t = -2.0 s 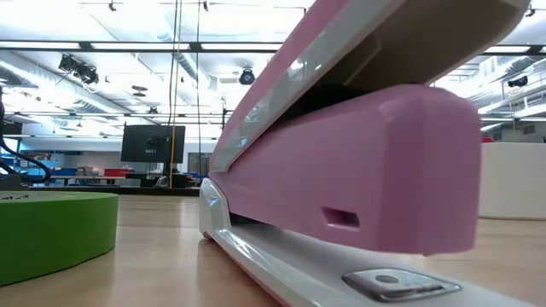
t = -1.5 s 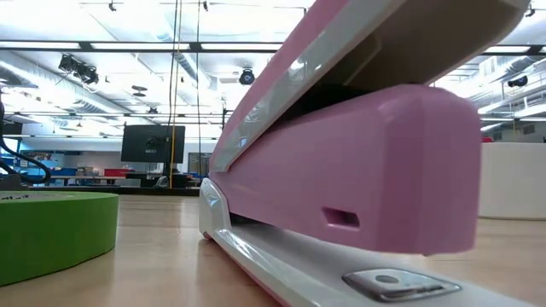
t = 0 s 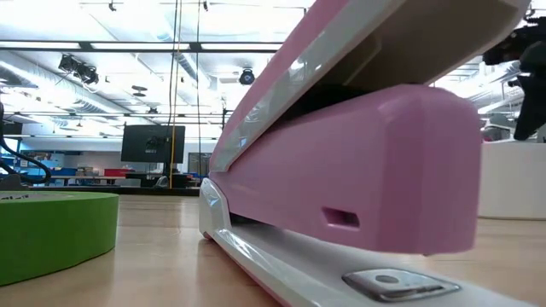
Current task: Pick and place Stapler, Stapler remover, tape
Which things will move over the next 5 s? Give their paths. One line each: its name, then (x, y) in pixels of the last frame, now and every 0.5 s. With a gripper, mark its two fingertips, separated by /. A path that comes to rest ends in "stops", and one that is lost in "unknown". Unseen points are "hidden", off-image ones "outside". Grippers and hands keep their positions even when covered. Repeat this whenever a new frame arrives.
dark stapler remover: (10, 188) (10, 188) (10, 188) (10, 188) (10, 188) (10, 188) (25, 188) (59, 183) (87, 165) (99, 171) (97, 200)
robot's left gripper: outside outside (99, 60)/(104, 49) (28, 105)/(35, 109) outside outside (5, 189)/(16, 196) (45, 183)/(45, 183) (78, 145)/(78, 145) (120, 103)/(120, 103) (81, 130)/(81, 132)
robot's right gripper: (518, 140)/(519, 140) (502, 128)/(504, 132) (436, 27)/(432, 47) outside/(426, 21) outside/(424, 17) stops

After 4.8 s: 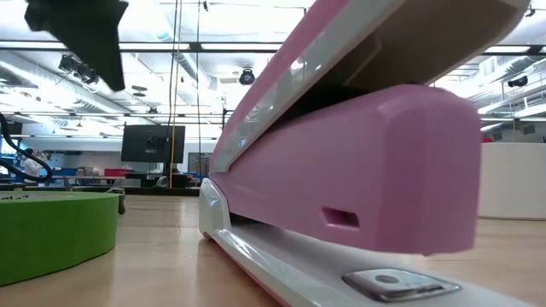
dark stapler remover: (97, 200) (97, 200) (97, 200) (95, 200) (104, 183) (222, 52) hidden hidden hidden hidden hidden
robot's left gripper: (119, 90)/(120, 90) (76, 148)/(53, 155) (100, 150)/(59, 161) (90, 201)/(47, 216) (107, 194)/(101, 197) (254, 40)/(253, 40) outside outside outside outside outside
robot's right gripper: outside/(421, 15) outside/(421, 13) outside/(419, 18) outside/(413, 13) outside/(412, 11) outside/(411, 10) outside outside outside outside outside

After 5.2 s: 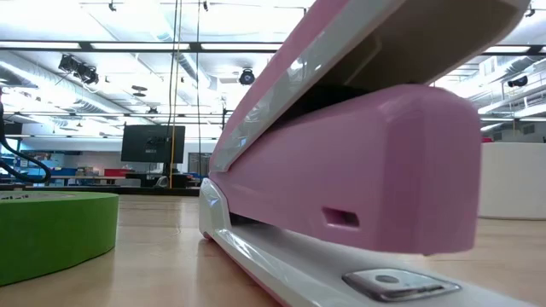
robot's left gripper: outside outside outside outside outside outside outside outside outside (272, 15)/outside (245, 104)/(177, 96)
robot's right gripper: outside outside outside outside outside (477, 29)/(476, 32) (527, 81)/(527, 82) (513, 80)/(513, 81) (508, 77)/(508, 81) (482, 45)/(476, 61) (470, 35)/(465, 52)

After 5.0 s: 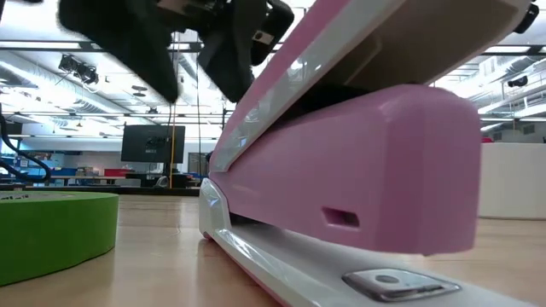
pink and white stapler: (367, 162) (367, 162) (367, 162) (376, 165) (413, 178) (406, 187) (390, 224) (384, 239) stops
robot's left gripper: (245, 104)/(177, 96) (268, 127)/(214, 135) (258, 127)/(209, 129) (260, 140)/(209, 143) (289, 173)/(243, 178) (289, 168)/(259, 173) (278, 178)/(276, 179) (272, 99)/(269, 98) (254, 103)/(190, 80) (285, 169)/(191, 178) (292, 175)/(215, 194)
robot's right gripper: (470, 35)/(465, 52) (464, 26)/(458, 45) (463, 25)/(458, 45) (459, 23)/(454, 42) (457, 17)/(451, 38) (457, 17)/(451, 38) (454, 17)/(449, 37) (454, 20)/(449, 39) (449, 31)/(445, 46) stops

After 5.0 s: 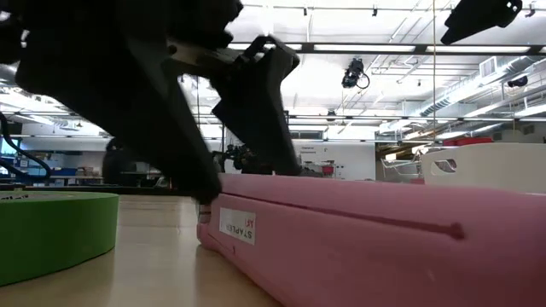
pink and white stapler: (386, 240) (398, 225) (404, 233) (412, 237) (418, 239) (417, 239) (412, 238) (392, 235) (342, 237) (363, 235) (360, 236)
robot's left gripper: (292, 175)/(215, 194) (300, 179)/(237, 204) (300, 178)/(253, 202) (306, 178)/(272, 198) (328, 164)/(311, 169) (363, 133)/(366, 121) (314, 173)/(322, 180) (296, 197)/(297, 207) (299, 208)/(293, 187) (408, 104)/(448, 41) (465, 185)/(544, 165)
robot's right gripper: (446, 30)/(442, 45) (445, 28)/(442, 44) (444, 26)/(441, 43) (444, 24)/(440, 41) (444, 24)/(440, 41) (443, 25)/(439, 42) (446, 47)/(441, 60) (445, 47)/(440, 60) (444, 47)/(440, 60) (439, 49)/(437, 62) (437, 43)/(433, 57)

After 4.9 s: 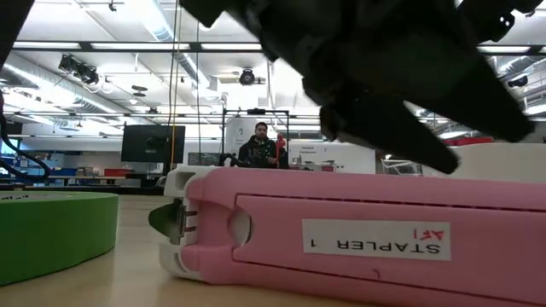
pink and white stapler: (363, 235) (352, 236) (354, 229) (350, 186) (350, 182) (348, 182) (346, 182) (349, 182) (357, 179) (358, 171) (375, 51)
robot's left gripper: (458, 164)/(530, 127) (449, 215)/(525, 217) (439, 226)/(467, 228) (425, 191)/(425, 191) (418, 168)/(422, 168) (382, 106)/(384, 104) (318, 55)/(320, 14) (294, 120)/(301, 73) (287, 184)/(297, 178) (291, 194)/(293, 193) (325, 82)/(332, 63)
robot's right gripper: (437, 44)/(434, 58) (437, 43)/(434, 57) (437, 42)/(434, 57) (437, 42)/(434, 57) (436, 42)/(433, 57) (436, 42)/(433, 57) (434, 37)/(431, 53) (432, 34)/(429, 51) (432, 33)/(429, 50) (432, 32)/(429, 50) outside/(427, 20)

